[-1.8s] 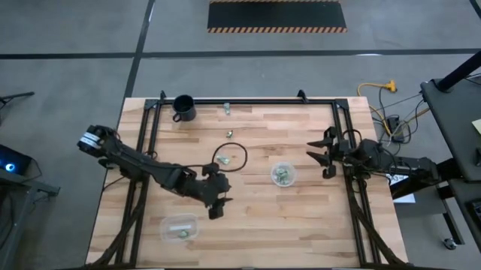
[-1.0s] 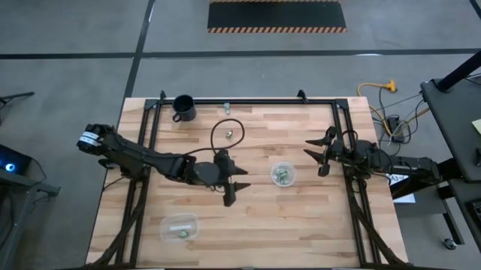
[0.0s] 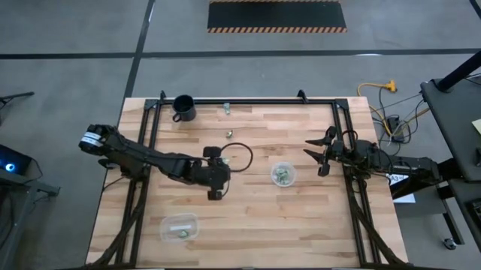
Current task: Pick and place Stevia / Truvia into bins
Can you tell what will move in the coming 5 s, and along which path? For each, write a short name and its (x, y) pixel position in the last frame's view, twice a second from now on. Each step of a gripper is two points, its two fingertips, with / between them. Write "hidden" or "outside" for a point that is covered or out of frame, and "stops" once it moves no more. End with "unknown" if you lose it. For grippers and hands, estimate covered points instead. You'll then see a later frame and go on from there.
robot's left gripper: (228, 166)/(229, 176) (220, 161)/(223, 169) (219, 159)/(225, 164) (224, 154)/(230, 160) (219, 153)/(225, 158) (220, 159)/(226, 165) (224, 162)/(226, 164) (227, 163)/(227, 163) (227, 162)/(227, 162) (225, 177)/(225, 177) (217, 199)/(217, 199)

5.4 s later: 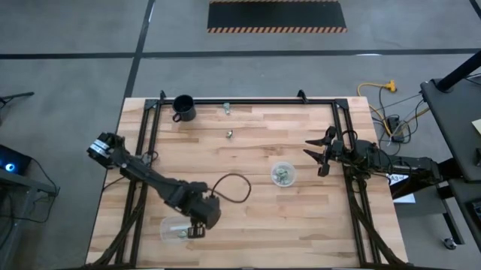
robot's left gripper: (206, 215)/(206, 215) (195, 230)/(195, 230) (183, 224)/(183, 225) (181, 223)/(181, 225) (181, 223)/(181, 225) (181, 223)/(181, 225) (188, 230)/(188, 232) (192, 235)/(192, 237) (196, 231)/(195, 233) (199, 227)/(199, 234) (201, 226)/(200, 237)

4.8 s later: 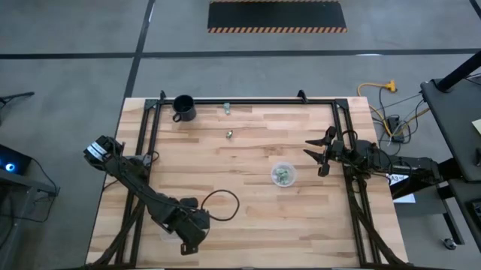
robot's left gripper: (200, 227)/(200, 237) (201, 227)/(201, 238) (205, 209)/(210, 225) (209, 203)/(215, 222) (215, 201)/(222, 220) (234, 200)/(238, 221) (239, 168)/(246, 187) (235, 145)/(247, 159) (231, 136)/(244, 148) (227, 131)/(242, 139) (225, 130)/(239, 137)

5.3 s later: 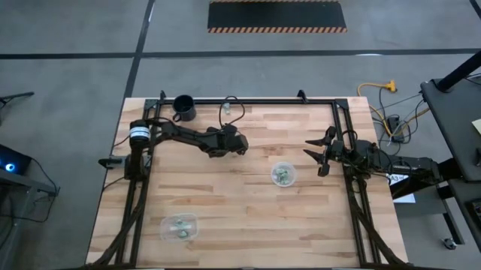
crumpled green sweetener packet: hidden hidden hidden hidden hidden hidden hidden (241, 171) (235, 187) (229, 202) (220, 214)
robot's left gripper: (225, 131)/(239, 138) (225, 131)/(239, 137) (225, 130)/(239, 137) (229, 133)/(237, 137) (235, 136)/(235, 136) (237, 140)/(237, 140) (243, 151)/(243, 151) (241, 168)/(241, 168) (234, 185)/(234, 185) (228, 200)/(228, 200) (222, 216)/(222, 216)

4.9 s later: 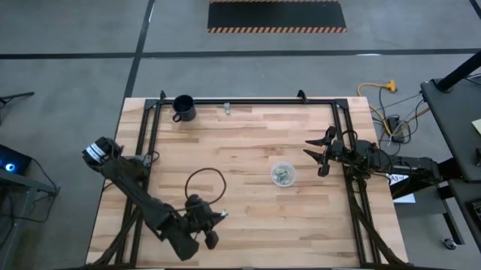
crumpled green sweetener packet: (224, 214) (211, 214) hidden hidden hidden hidden hidden (186, 224) hidden hidden hidden
robot's left gripper: (224, 215)/(224, 215) (206, 219)/(206, 220) (188, 227)/(188, 227) (184, 227)/(184, 227) (184, 226)/(185, 227) (185, 227)/(186, 228) (186, 225)/(187, 226) (194, 236)/(196, 237) (190, 229)/(191, 230) (182, 227)/(184, 228) (178, 223)/(189, 231)

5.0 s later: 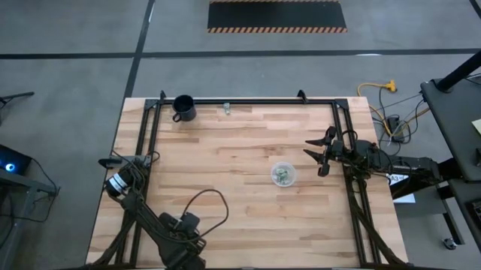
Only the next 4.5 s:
robot's left gripper: (178, 223)/(189, 231) (179, 221)/(190, 229) (198, 201)/(209, 209) (210, 176)/(222, 182) (228, 156)/(238, 163) (230, 133)/(240, 140) (228, 117)/(238, 123) (229, 109)/(239, 114) (225, 106)/(235, 110) (222, 106)/(231, 109)

